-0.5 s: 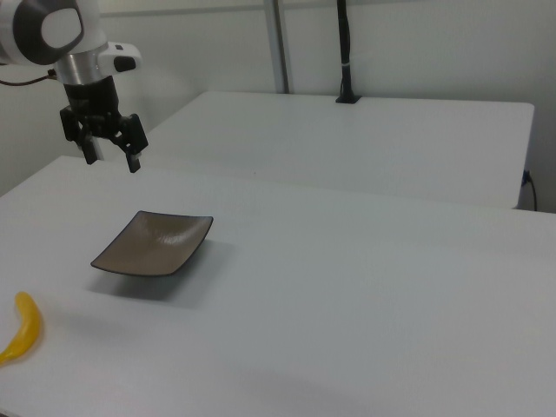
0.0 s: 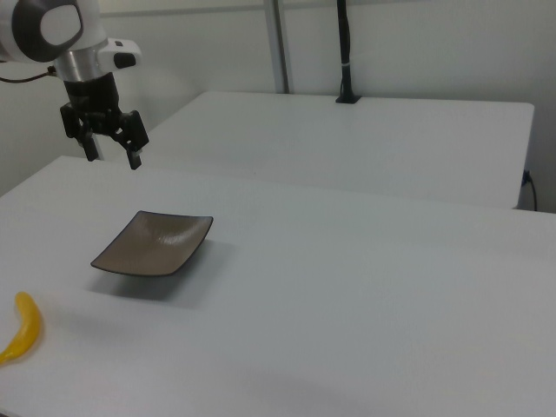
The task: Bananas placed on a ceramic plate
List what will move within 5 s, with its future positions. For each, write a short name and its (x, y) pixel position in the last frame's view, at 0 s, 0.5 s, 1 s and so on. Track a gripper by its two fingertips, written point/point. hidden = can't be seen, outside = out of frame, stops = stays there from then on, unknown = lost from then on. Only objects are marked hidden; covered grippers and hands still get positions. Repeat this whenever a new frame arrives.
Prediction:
yellow banana: (26, 332) (26, 332) (26, 332) (26, 332) (26, 332) (26, 332) (26, 332) (25, 332) (22, 331) (20, 309) (17, 272)
gripper: (136, 168)/(97, 160) (137, 170)/(94, 166) (137, 180)/(87, 185) (80, 196)/(27, 203) (31, 232)/outside (28, 274)/outside (37, 302)/outside (45, 316)/(1, 321) (42, 319)/(7, 323) (33, 322)/(18, 324) (30, 306)/(14, 308)

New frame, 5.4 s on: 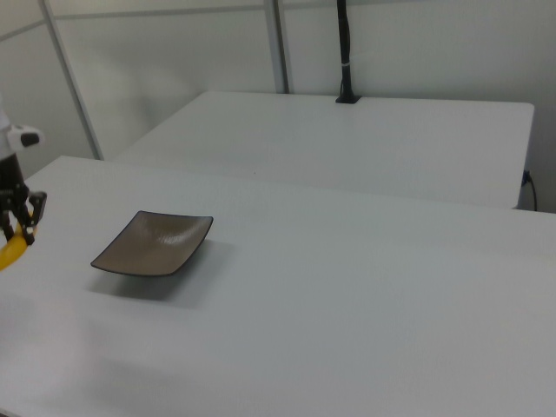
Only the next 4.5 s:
yellow banana: (16, 242) (60, 224) (105, 206) (129, 211) (147, 223) (162, 233) (171, 237) (173, 240) (167, 242) (162, 242)
gripper: (29, 248)/(13, 249) (67, 205)/(52, 205) (123, 198)/(110, 195) (154, 211)/(142, 206) (167, 231)/(157, 225) (170, 236)/(160, 229) (174, 237)/(156, 226) (175, 216)/(145, 196) (151, 187)/(118, 174) (146, 179)/(111, 166)

